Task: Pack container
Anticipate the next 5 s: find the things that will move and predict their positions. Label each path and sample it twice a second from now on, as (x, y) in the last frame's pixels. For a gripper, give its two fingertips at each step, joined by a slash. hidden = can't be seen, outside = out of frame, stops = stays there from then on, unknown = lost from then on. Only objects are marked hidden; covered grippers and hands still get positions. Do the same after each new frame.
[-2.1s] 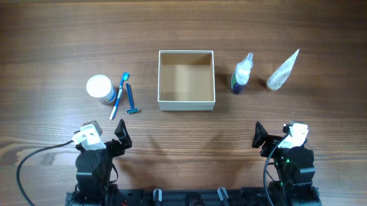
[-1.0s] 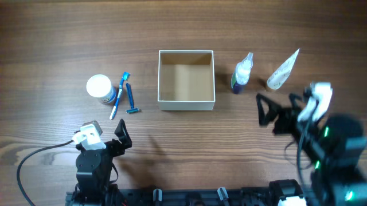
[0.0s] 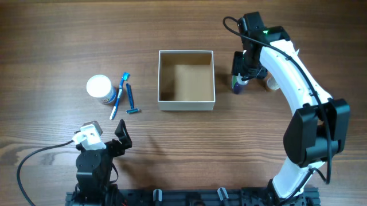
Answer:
clear pump bottle with blue liquid: (241, 74) (218, 57) (215, 59) (211, 62) (208, 65) (208, 65) (208, 65) (208, 65) hidden hidden (208, 65)
white patterned tube: (283, 72) (283, 72) (283, 72) (283, 72) (283, 72) (235, 78) (210, 77) (194, 73) (185, 73) stops
robot's right gripper: (238, 73)/(252, 75) (218, 62)/(231, 61) (201, 66)/(217, 65) (285, 52)/(316, 63) (293, 64)/(293, 64) (246, 72)/(247, 72) (214, 69)/(214, 69) (235, 46)/(265, 49) (208, 65)/(231, 60) (180, 81)/(207, 70) (298, 54)/(329, 76)

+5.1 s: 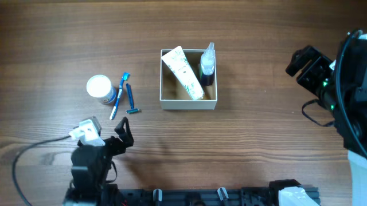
round white-lidded jar: (101, 89) (101, 89) (101, 89) (101, 89) (124, 85) (170, 76) hidden (173, 89) stops
blue and white toothbrush: (119, 96) (119, 96) (119, 96) (119, 96) (119, 96) hidden (119, 96) (119, 96) (121, 92) (153, 82) (196, 77)
robot's left gripper: (99, 127)/(125, 119) (93, 89)/(123, 82) (75, 95)/(103, 83) (86, 93)/(113, 84) (86, 77)/(108, 71) (161, 78)/(183, 81) (137, 73)/(168, 74) (108, 98)/(125, 94) (117, 95)/(117, 95) (172, 65)/(172, 65) (189, 70)/(197, 64)
robot's right gripper: (297, 54)/(328, 76) (278, 51)/(308, 70) (285, 27)/(316, 44) stops

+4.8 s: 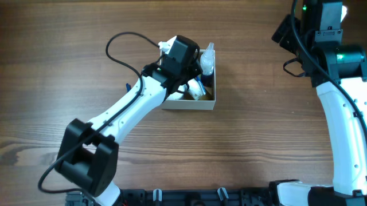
blue razor: (131, 100) (131, 100) (131, 100) (134, 98) (141, 84) (198, 81) stops
robot's left gripper: (194, 66)/(194, 65) (183, 66)/(194, 57) (120, 79)/(141, 70) (126, 97)/(137, 95) (138, 79)/(138, 78) (188, 67)/(193, 64) (74, 76)/(99, 54) (52, 94)/(80, 72) stops
robot's right gripper: (286, 26)/(317, 44) (286, 26)/(317, 44) (286, 26)/(317, 44) (286, 26)/(317, 44) (286, 26)/(317, 44) (286, 26)/(317, 44) (286, 26)/(317, 44) (289, 25)/(321, 43) (311, 81)/(340, 101) (273, 118)/(300, 128) (271, 120)/(297, 129)

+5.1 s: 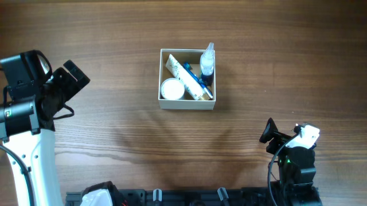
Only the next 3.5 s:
robot's left gripper: (53, 94)/(80, 73) (66, 91)/(99, 77) (94, 126)/(120, 118) stops

